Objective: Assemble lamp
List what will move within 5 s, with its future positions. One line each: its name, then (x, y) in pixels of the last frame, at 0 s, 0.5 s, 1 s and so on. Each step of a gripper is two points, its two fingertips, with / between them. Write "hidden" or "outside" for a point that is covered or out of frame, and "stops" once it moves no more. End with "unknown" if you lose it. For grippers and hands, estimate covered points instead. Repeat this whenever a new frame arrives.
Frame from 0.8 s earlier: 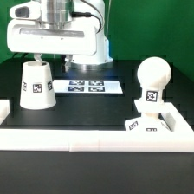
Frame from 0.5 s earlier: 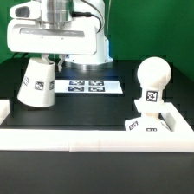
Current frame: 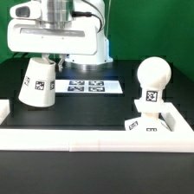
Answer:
white lamp shade: (39, 83) (60, 67) (82, 51) (101, 39) (115, 32) (129, 25) (143, 26) (152, 35) (153, 40) (155, 50) (154, 63)
white lamp bulb: (153, 79) (153, 79) (153, 79) (153, 79) (153, 79) (153, 79) (153, 80) (151, 80) (150, 80) stops
white lamp base: (149, 121) (149, 121) (149, 121) (149, 121) (149, 121) (149, 121) (148, 121) (147, 121) (146, 121) stops
gripper: (53, 71)/(55, 71) (71, 54)/(72, 54) (93, 34)/(95, 34) (114, 29)/(117, 29) (115, 29)/(117, 29) (141, 15)/(143, 15) (164, 4)/(167, 4) (174, 16)/(177, 16) (174, 17)/(177, 17) (176, 31)/(179, 31) (175, 45)/(177, 45)

